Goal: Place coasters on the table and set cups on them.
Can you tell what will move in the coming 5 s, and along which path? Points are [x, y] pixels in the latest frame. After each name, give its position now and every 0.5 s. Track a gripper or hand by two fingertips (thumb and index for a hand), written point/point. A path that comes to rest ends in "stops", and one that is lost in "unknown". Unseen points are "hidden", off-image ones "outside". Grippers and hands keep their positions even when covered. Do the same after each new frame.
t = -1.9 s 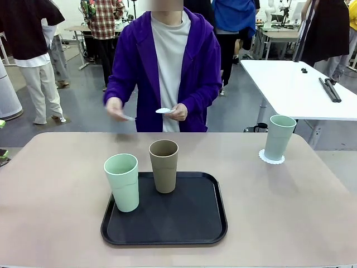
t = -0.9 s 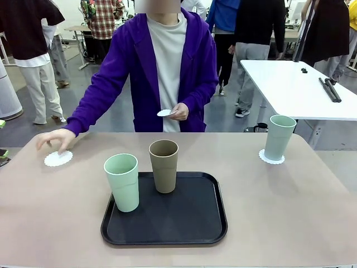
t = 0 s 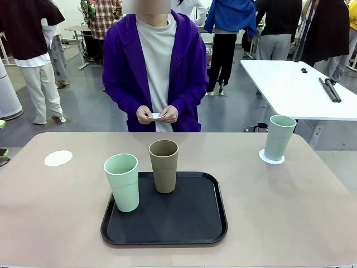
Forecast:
white scalloped coaster: [157, 116] [160, 116] [164, 116] stops
hand on the left: [153, 117]/[156, 119] [156, 117]/[158, 120] [160, 117]/[161, 120] [162, 116]/[163, 120] [162, 116]/[163, 119] [161, 117]/[162, 120] stops
hand on the right: [159, 116]/[157, 119] [163, 116]/[161, 119] [167, 115]/[165, 119] [169, 115]/[168, 119] stops
robot's left gripper: [4, 127]/[8, 153] [26, 134]/[25, 143] [56, 151]/[56, 139] [70, 167]/[71, 150] [69, 165]/[69, 148] [76, 161]/[84, 147] [80, 157]/[92, 142] [82, 167]/[94, 148] [81, 167]/[93, 149] [86, 178]/[98, 163] [91, 182]/[104, 165]

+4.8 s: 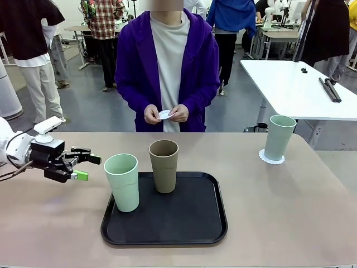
light green cup: [123, 182] [123, 182] [123, 182] [123, 182] [123, 182] [123, 182] [125, 183] [126, 180] [107, 136] [99, 110] [95, 112]
robot's left gripper: [89, 178]/[102, 162] [96, 187]/[109, 170] [104, 191]/[118, 174] [110, 195]/[125, 178] [117, 198]/[132, 180] [123, 201]/[138, 184] [131, 201]/[141, 190] [128, 200]/[141, 184] [115, 157]/[126, 140] [109, 134]/[120, 118] [105, 134]/[115, 119]

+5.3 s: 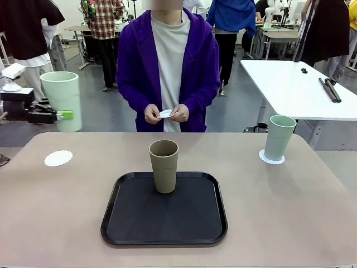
light green cup: [63, 100] [42, 96] [34, 94] [34, 94] [39, 104] [47, 119] [46, 129] [47, 134] [49, 138] stops
robot's left gripper: [78, 118]/[83, 108] [54, 102]/[53, 97] [48, 103]/[47, 97] [48, 105]/[47, 99] [52, 110]/[52, 104] [58, 131]/[61, 124] [55, 141]/[60, 133] [57, 147]/[63, 139] [57, 148]/[64, 139] [58, 150]/[64, 141] [56, 154]/[63, 142]

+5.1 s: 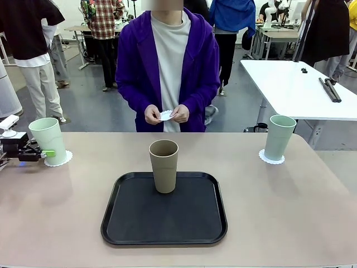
robot's left gripper: [56, 154]/[64, 142] [54, 158]/[62, 146] [50, 159]/[58, 145] [38, 154]/[46, 141] [22, 142]/[20, 127] outside [5, 127]/[1, 108] [12, 129]/[8, 111] [11, 129]/[7, 110] [9, 138]/[5, 120] outside

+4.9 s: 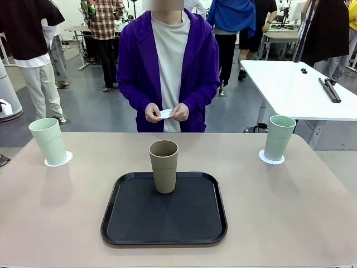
white scalloped coaster: [166, 114] [167, 114] [167, 115] [167, 116] [166, 115] [165, 115] [163, 126] [160, 147] [158, 157] stops
hand on the left: [161, 116]/[162, 119] [161, 116]/[163, 119] [162, 117]/[163, 119] [162, 117]/[163, 120] [162, 116]/[163, 119] [161, 115]/[162, 118] [157, 125]/[157, 129] [153, 143]/[151, 148] [161, 133]/[156, 140] [168, 115]/[173, 125] [167, 118]/[171, 127]
hand on the right: [170, 114]/[169, 118] [171, 114]/[170, 118] [171, 115]/[170, 119] [171, 116]/[170, 119] [171, 115]/[169, 119] [170, 115]/[169, 119] [168, 113]/[166, 118] [168, 112]/[166, 118] [168, 113]/[167, 119] [163, 112]/[162, 121] [162, 115]/[162, 124]

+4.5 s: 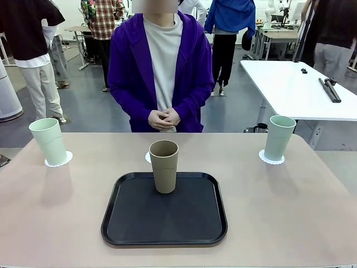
hand on the left: [168, 115]/[173, 125] [167, 118]/[171, 127] [166, 121]/[170, 130] [169, 123]/[175, 130] [173, 128]/[178, 133] [172, 132]/[174, 136] [155, 133]/[155, 138] [138, 132]/[136, 139] [142, 133]/[139, 141] outside outside
hand on the right: [163, 112]/[162, 121] [162, 115]/[162, 124] [162, 117]/[161, 126] [163, 117]/[162, 127] [169, 124]/[169, 130] [169, 129]/[171, 133] outside [199, 132]/[201, 138] [198, 133]/[200, 140] outside outside
robot's right gripper: outside outside outside [348, 110]/[349, 95] [291, 99]/[282, 95] [248, 133]/[238, 137] [235, 155]/[225, 164] [235, 155]/[226, 163] [225, 145]/[220, 156] [209, 131]/[211, 145] [205, 151]/[210, 165]

